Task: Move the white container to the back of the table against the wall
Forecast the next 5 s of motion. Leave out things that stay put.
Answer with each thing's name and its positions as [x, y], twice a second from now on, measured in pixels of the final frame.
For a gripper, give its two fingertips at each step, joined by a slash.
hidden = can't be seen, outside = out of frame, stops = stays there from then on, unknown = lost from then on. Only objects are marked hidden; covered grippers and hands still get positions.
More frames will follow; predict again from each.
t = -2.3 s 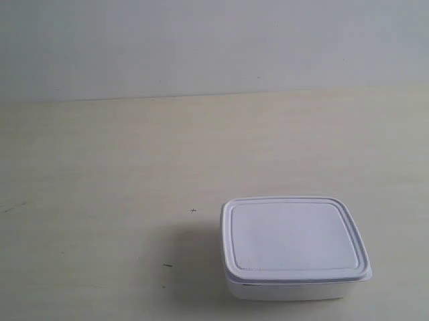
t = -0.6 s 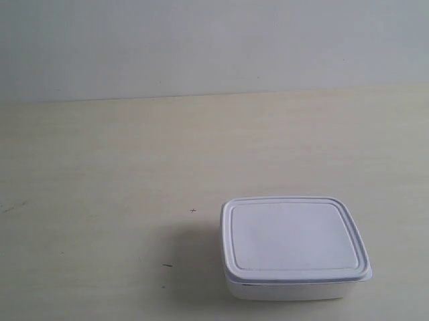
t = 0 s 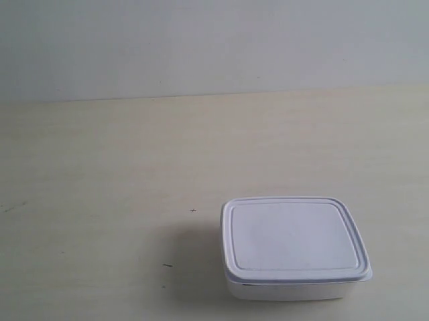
robot's left gripper: outside outside outside outside outside outside outside outside [94, 187]/[95, 187] [201, 259]/[202, 259] [227, 276]/[228, 276]
robot's right gripper: outside outside [394, 136]/[394, 136] [356, 180]/[357, 180] [334, 220]/[335, 220] [322, 252]/[322, 251] [346, 264]/[346, 263] [350, 310]/[351, 309] [341, 317]/[342, 317] [340, 315]/[341, 315] [346, 317]/[347, 316]

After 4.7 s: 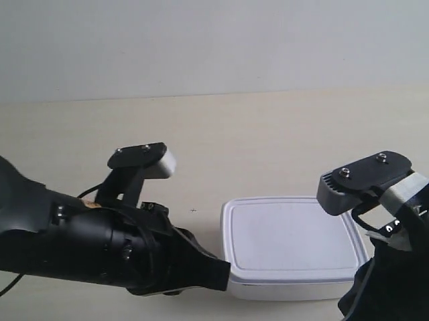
white lidded container: [294, 248] [294, 248] [294, 248] [290, 240] [285, 231] [287, 216] [290, 199] [292, 196] [288, 191] [280, 182] [279, 172]
robot's left gripper: [220, 268]/[220, 269] [233, 280]/[234, 280] outside [267, 304]/[268, 304] [245, 275]/[245, 275] [246, 255]/[247, 255] [246, 246]/[246, 246] [267, 241]/[267, 241] [260, 226]/[260, 226] [251, 214]/[252, 214] [239, 201]/[239, 201]
robot's right gripper: [343, 313]/[343, 312] [352, 310]/[353, 310] outside [358, 301]/[359, 301] [341, 285]/[342, 284] [311, 244]/[311, 244] [328, 235]/[329, 234] [329, 233]/[329, 233] [335, 228]/[335, 228] [323, 215]/[323, 215] [316, 197]/[316, 197]

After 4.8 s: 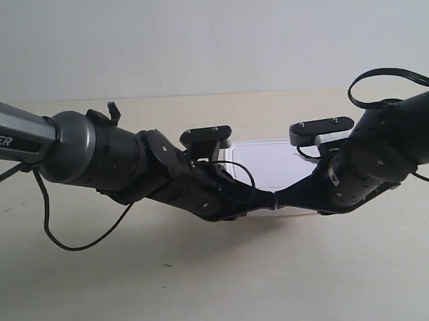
white lidded container: [280, 177] [278, 165] [277, 158] [276, 151] [275, 144] [276, 137] [277, 130] [275, 122] [273, 117] [271, 112] [269, 107]
robot's left gripper: [248, 211]/[249, 211] [244, 194]/[244, 194] [248, 183]/[249, 183] [241, 170]/[241, 170] [262, 172]/[263, 172] [258, 154]/[259, 154] [258, 145]/[258, 144] [257, 137]/[257, 137] [251, 131]/[251, 131] [258, 122]/[258, 122] [230, 133]/[231, 133]
robot's right gripper: [315, 208]/[316, 208] [313, 197]/[314, 197] [317, 191]/[317, 191] [310, 173]/[310, 173] [305, 172]/[306, 172] [318, 171]/[318, 171] [310, 153]/[310, 153] [304, 145]/[304, 145] [297, 143]/[298, 143] [290, 127]/[290, 127] [282, 123]/[282, 123]

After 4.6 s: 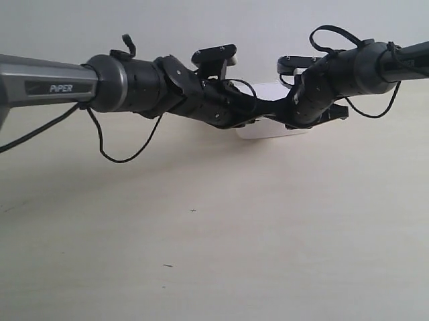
white lidded container: [271, 110] [269, 106] [266, 101] [265, 96] stops
robot's left gripper: [255, 119]/[256, 119] [226, 136]/[226, 136] [203, 143]/[203, 143] [197, 147]/[197, 148] [178, 148]/[179, 149] [173, 150]/[174, 150] [172, 149]/[172, 149] [142, 168]/[143, 168] [104, 193]/[104, 193] [68, 256]/[69, 256] [39, 258]/[39, 258]
robot's right gripper: [288, 126]/[289, 126] [277, 122]/[278, 122] [269, 122]/[269, 122] [264, 113]/[264, 113] [262, 114]/[262, 114] [264, 118]/[265, 118] [256, 127]/[256, 127] [274, 118]/[275, 118] [336, 105]/[337, 105] [419, 109]/[420, 109] outside

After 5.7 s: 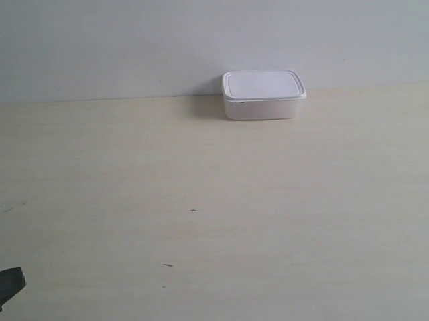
robot's left gripper: [21, 278]/[22, 278] [19, 273]/[20, 272] outside outside outside outside outside outside outside stops

